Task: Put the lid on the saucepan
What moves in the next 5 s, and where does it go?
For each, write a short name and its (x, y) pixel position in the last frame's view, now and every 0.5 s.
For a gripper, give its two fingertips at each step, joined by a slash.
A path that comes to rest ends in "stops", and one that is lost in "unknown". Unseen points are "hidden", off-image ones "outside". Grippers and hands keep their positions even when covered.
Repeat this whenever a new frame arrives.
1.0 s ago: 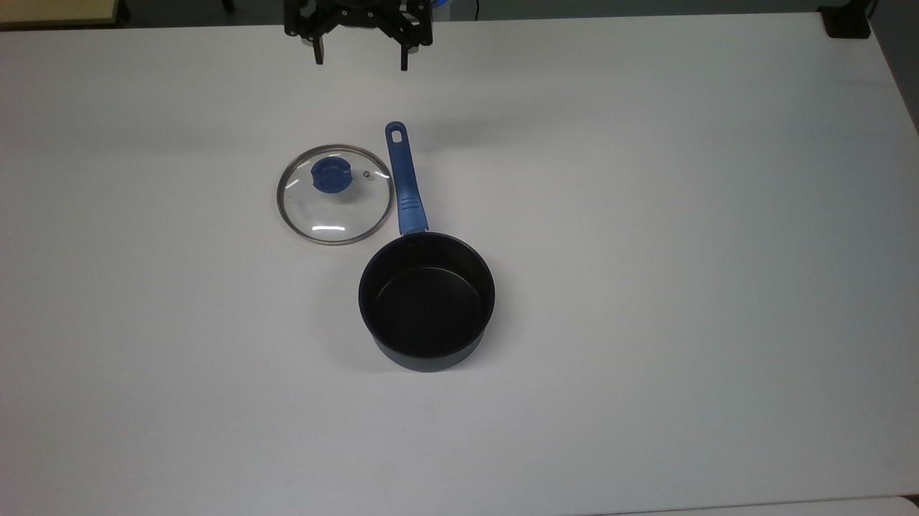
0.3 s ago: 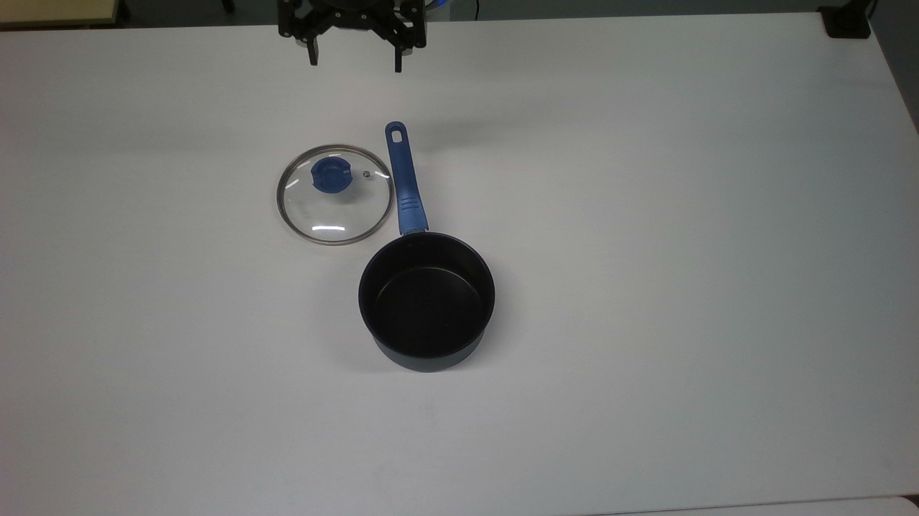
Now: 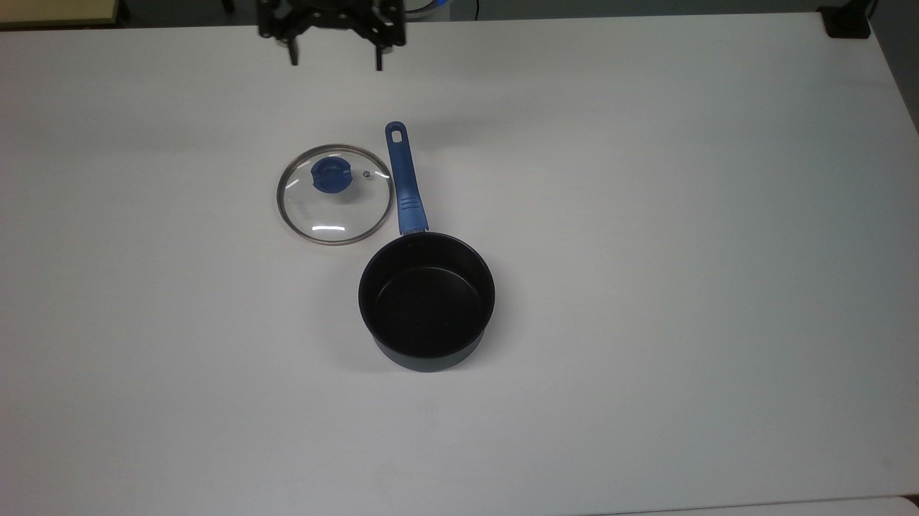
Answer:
glass lid with blue knob: (335, 193) (335, 193) (335, 193) (335, 193) (336, 193) (337, 193) (323, 193) (291, 199) (369, 242) (414, 274) (427, 289)
black two-finger gripper: (294, 64)/(379, 69) (258, 97)/(337, 87) (273, 156)/(343, 143) (291, 178)/(356, 162) (309, 188)/(360, 174) (314, 189)/(362, 178) (299, 188)/(345, 181) (264, 188)/(316, 187) (339, 225)/(394, 226) (385, 259)/(440, 259) (398, 273)/(457, 272)

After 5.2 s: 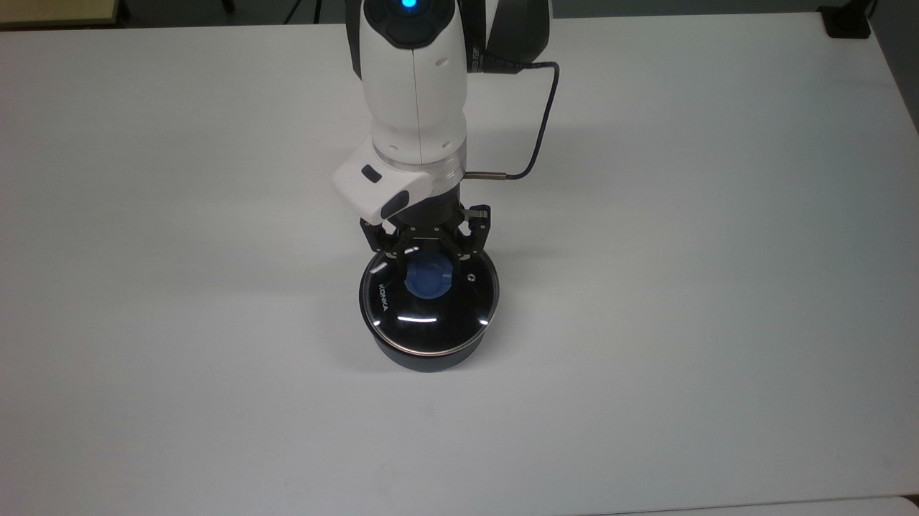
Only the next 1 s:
black two-finger gripper: (401, 277)/(461, 275) (382, 264)/(461, 265) (352, 152)/(435, 158)

